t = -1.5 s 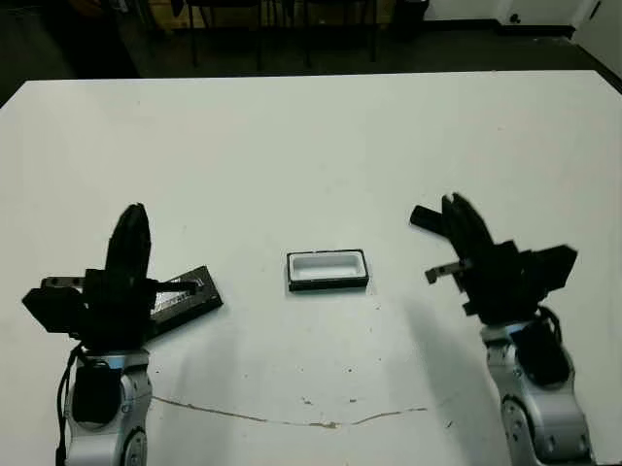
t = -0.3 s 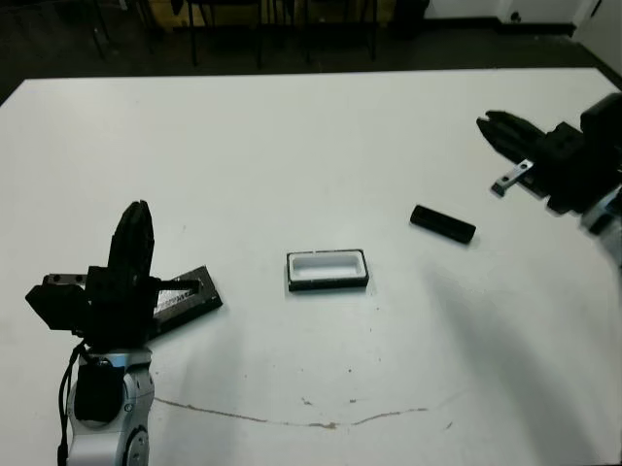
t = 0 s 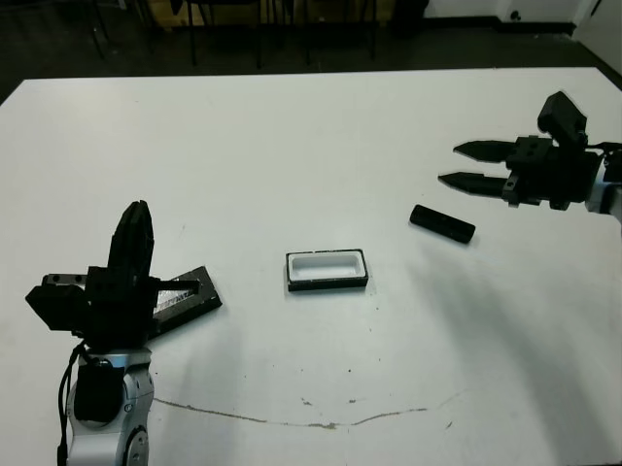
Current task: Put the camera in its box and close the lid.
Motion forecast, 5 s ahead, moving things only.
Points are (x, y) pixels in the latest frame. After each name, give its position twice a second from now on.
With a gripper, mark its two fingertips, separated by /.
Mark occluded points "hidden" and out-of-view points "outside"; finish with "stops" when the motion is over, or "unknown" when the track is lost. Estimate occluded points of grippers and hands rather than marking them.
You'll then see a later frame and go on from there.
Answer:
small black camera: (442, 224) (442, 224) (442, 224) (442, 224) (442, 224) (442, 224) (442, 223) (444, 206) (426, 178) (361, 187) (333, 232)
right gripper: (437, 178)/(453, 149) (435, 199)/(453, 159) (433, 220)/(454, 169) (432, 234)/(458, 188) (431, 243)/(461, 204) (430, 241)/(459, 210) (435, 234)/(455, 215) (439, 217)/(453, 203) (422, 194)/(436, 176) (364, 203)/(371, 181) (340, 245)/(342, 220)

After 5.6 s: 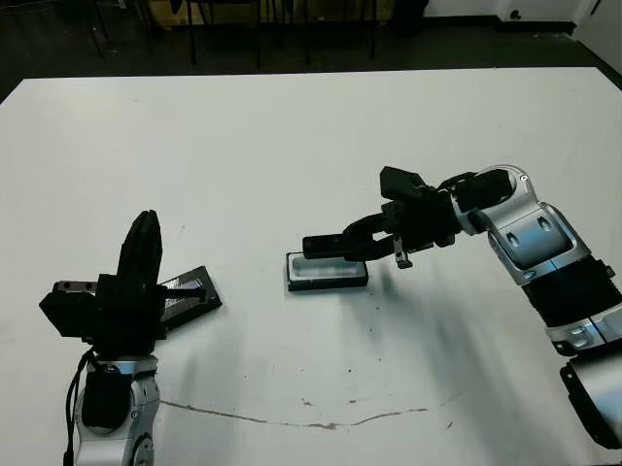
small black camera: (335, 246) (335, 255) (333, 263) (334, 263) (334, 264) (328, 264) stops
right gripper: (343, 257)/(342, 233) (344, 266)/(340, 242) (343, 273)/(339, 247) (344, 273)/(340, 247) (343, 273)/(340, 248) (337, 273)/(333, 249) (332, 273)/(327, 249) (336, 272)/(324, 234) (337, 255)/(335, 194) (346, 214)/(373, 156) (348, 202)/(377, 164)

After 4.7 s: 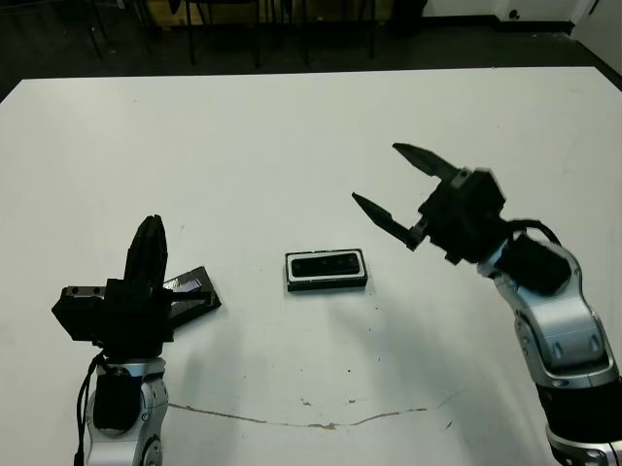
left gripper: (150, 217)/(158, 216) (149, 217)/(158, 216) (149, 217)/(157, 216) (149, 217)/(157, 216) (149, 217)/(157, 216) (134, 210)/(143, 209) (117, 201)/(124, 201) (144, 206)/(170, 234) (179, 223)/(197, 284) (182, 246)/(199, 312) (175, 261)/(191, 324)
right gripper: (352, 194)/(393, 145) (345, 207)/(367, 177) (338, 219)/(342, 210) (344, 249)/(349, 239) (346, 257)/(349, 248) (397, 220)/(403, 213) (460, 174)/(470, 169) (478, 187)/(487, 183) (476, 197)/(486, 194) (472, 201)/(481, 199) (470, 204)/(480, 202)

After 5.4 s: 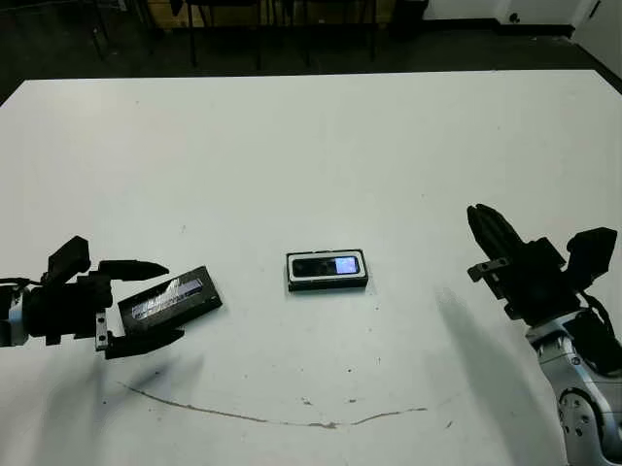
black box lid: (171, 306) (170, 307) (172, 309) (180, 312) (203, 269) (238, 240) (266, 244) (275, 244) (281, 251) (290, 260) (294, 263)
left gripper: (169, 271)/(185, 332) (157, 291)/(178, 349) (156, 296)/(176, 342) (165, 297)/(184, 332) (186, 251)/(204, 287) (224, 220)/(237, 257) (253, 223)/(265, 257) (263, 224)/(272, 257) (271, 234)/(276, 261) (280, 241)/(283, 268) (284, 243)/(287, 272)
right gripper: (469, 207)/(478, 204) (472, 209)/(481, 206) (472, 210)/(481, 207) (472, 210)/(481, 207) (465, 214)/(474, 211) (457, 218)/(466, 216) (451, 221)/(460, 219) (451, 221)/(460, 218) (451, 220)/(460, 217) (449, 222)/(458, 219) (447, 225)/(455, 223)

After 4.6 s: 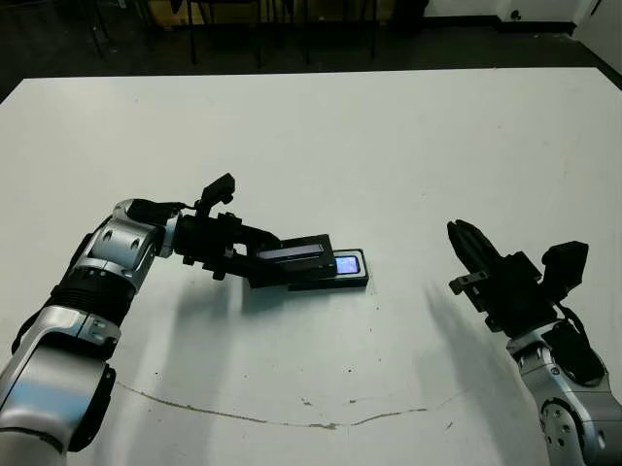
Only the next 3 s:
black box lid: (292, 261) (294, 263) (312, 265) (330, 268) (334, 269) (332, 270) (327, 269)
left gripper: (282, 243)/(285, 270) (285, 244)/(288, 273) (302, 246)/(306, 275) (320, 248)/(324, 276) (327, 249)/(331, 278) (326, 248)/(329, 288) (321, 246)/(324, 301)

